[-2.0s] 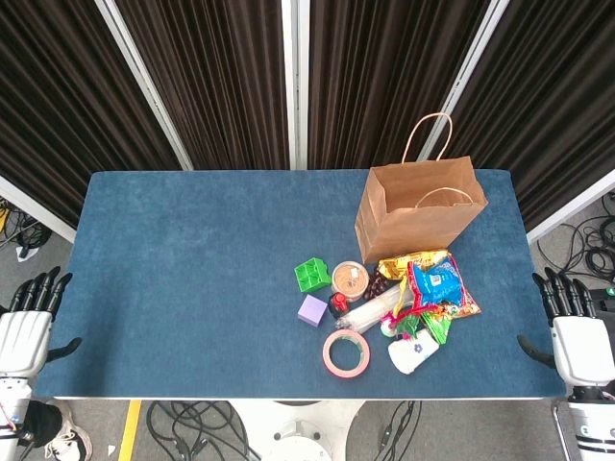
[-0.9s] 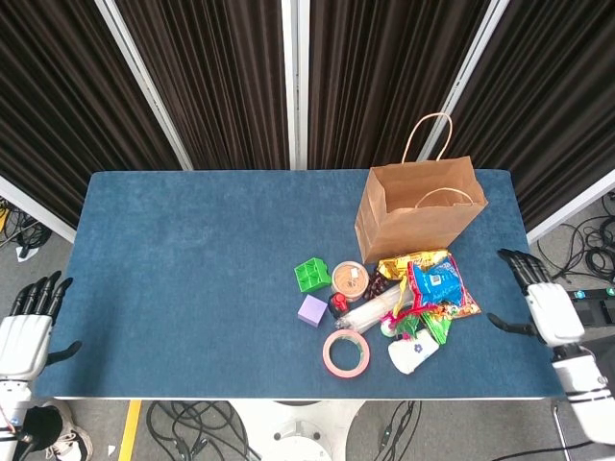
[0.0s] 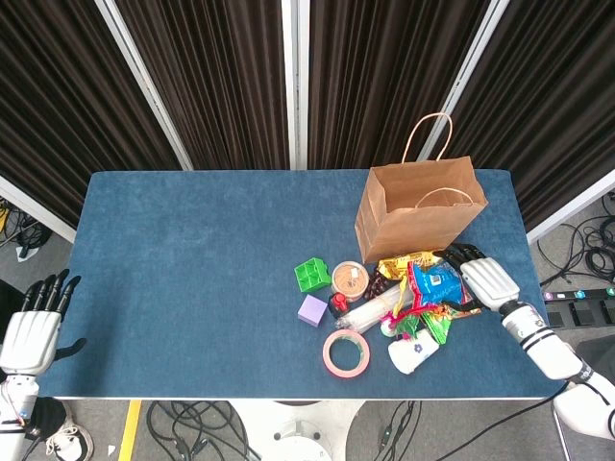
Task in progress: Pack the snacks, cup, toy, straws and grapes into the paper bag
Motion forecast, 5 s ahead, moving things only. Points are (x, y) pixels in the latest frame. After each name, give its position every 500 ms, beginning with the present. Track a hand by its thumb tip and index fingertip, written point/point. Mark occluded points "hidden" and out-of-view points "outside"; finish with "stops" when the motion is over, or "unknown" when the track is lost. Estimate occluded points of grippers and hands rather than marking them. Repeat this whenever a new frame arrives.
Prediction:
blue snack bag: (435, 284) (434, 287) (444, 279) (443, 274) (429, 216) (454, 144) (436, 163) (425, 181) (412, 201) (403, 212) (403, 212)
right robot hand: (443, 302)/(433, 254) (442, 303)/(429, 272) (453, 292)/(443, 262) (455, 291)/(439, 254) (444, 241)/(425, 198) (464, 169)/(456, 125) (451, 180)/(441, 143) (444, 189)/(430, 148) (441, 184)/(431, 129) (418, 189)/(416, 125) (407, 249)/(391, 191)

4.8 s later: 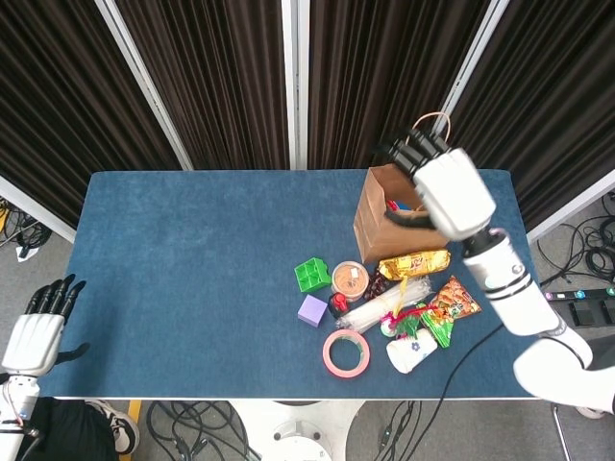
green and orange snack bag: (447, 310) (447, 310) (447, 310) (447, 310) (447, 310) (445, 312) (450, 315) (475, 292) (439, 252) (436, 182) (443, 158)
left robot hand: (89, 345)/(85, 281) (90, 346)/(86, 283) (89, 347)/(86, 283) (87, 348)/(83, 285) (83, 348)/(80, 286) (77, 349)/(73, 285) (77, 349)/(73, 286) (85, 347)/(81, 284) (85, 349)/(83, 285) (82, 351)/(80, 287) (78, 351)/(76, 288)
right robot hand: (386, 213)/(379, 149) (437, 304)/(411, 254) (495, 319)/(472, 276) (480, 328)/(455, 284) (464, 329)/(443, 284) (456, 325)/(438, 291) (460, 319)/(449, 292) (492, 296)/(478, 268) (463, 255)/(441, 221) (464, 191)/(449, 149) (470, 166)/(460, 124)

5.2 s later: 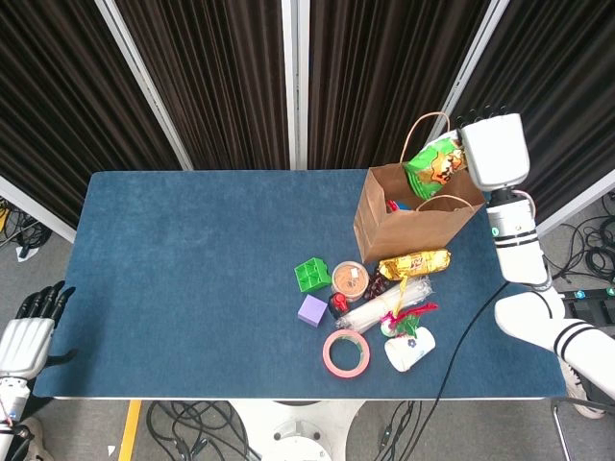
green and orange snack bag: (439, 164) (430, 188) (425, 209) (421, 215) stops
white paper cup: (409, 350) (409, 350) (409, 350) (409, 350) (409, 350) (409, 350) (409, 350) (409, 350) (409, 350) (410, 349) (427, 338)
right robot hand: (465, 171)/(454, 130) (455, 181)/(445, 129) (444, 175)/(441, 107) (429, 191)/(429, 127) (412, 260)/(397, 212) (458, 316)/(440, 275) (457, 351)/(444, 315) (438, 360)/(427, 320) (423, 362)/(409, 315) (420, 361)/(411, 319) (435, 352)/(423, 315)

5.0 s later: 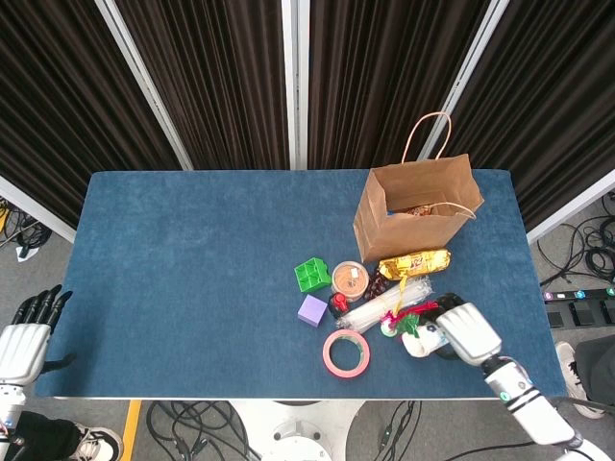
white paper cup: (427, 338) (471, 279) (455, 184) (432, 167) (418, 191) (410, 199) stops
right robot hand: (435, 352)/(423, 315) (483, 298)/(471, 256) (465, 206)/(461, 160) (445, 181)/(444, 127) (431, 196)/(427, 127) (402, 206)/(396, 128) (412, 258)/(397, 190) (452, 318)/(436, 257) (454, 340)/(446, 282) (425, 341)/(418, 288) (404, 341)/(398, 298)

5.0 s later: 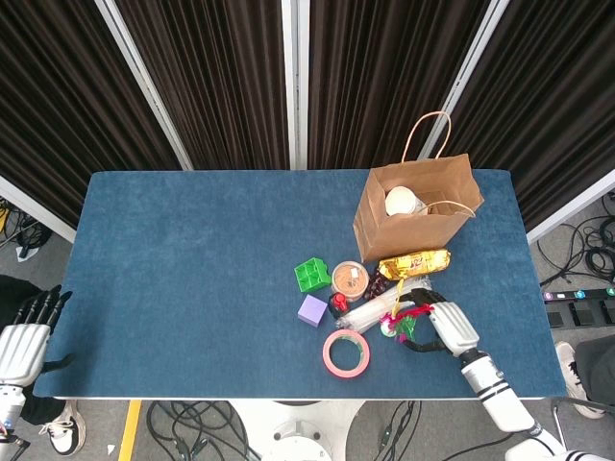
colorful feather shuttlecock toy: (401, 319) (396, 318) (394, 316) (396, 303) (398, 258) (417, 164) (448, 148) (441, 180) (444, 199) stops
right robot hand: (404, 341)/(398, 298) (395, 337)/(386, 303) (389, 331)/(383, 307) (392, 325)/(383, 297) (390, 280)/(384, 249) (404, 179)/(417, 145) (439, 172)/(450, 128) (430, 187)/(437, 134) (414, 186)/(420, 126) (372, 205)/(374, 142) (375, 293)/(351, 243)

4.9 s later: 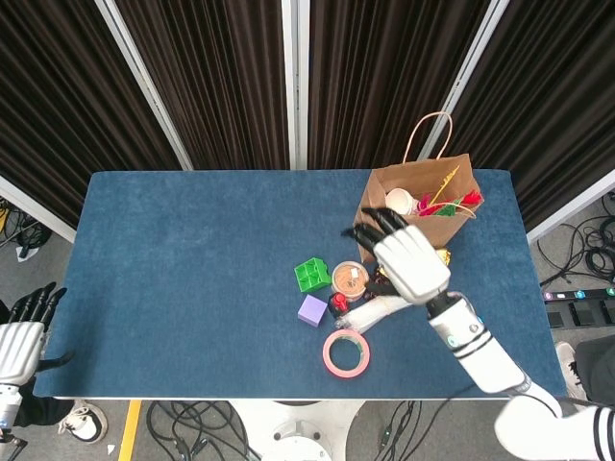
pack of clear straws: (384, 304) (384, 304) (384, 304) (384, 304) (385, 306) (385, 306) (385, 306) (386, 305) (389, 306) (386, 300) (366, 284)
left robot hand: (73, 352)/(66, 288) (74, 353)/(68, 290) (72, 354)/(66, 292) (68, 356)/(64, 293) (66, 355)/(62, 291) (62, 356)/(58, 292) (62, 357)/(57, 293) (60, 358)/(56, 294) (59, 359)/(53, 295) (62, 357)/(55, 293) (67, 354)/(61, 291)
right robot hand: (366, 285)/(342, 233) (411, 324)/(385, 283) (412, 331)/(384, 294) (403, 326)/(373, 292) (395, 326)/(367, 293) (393, 328)/(365, 296) (392, 328)/(364, 294) (389, 324)/(364, 295) (388, 323)/(366, 294) (384, 318)/(361, 289) (365, 306)/(341, 277)

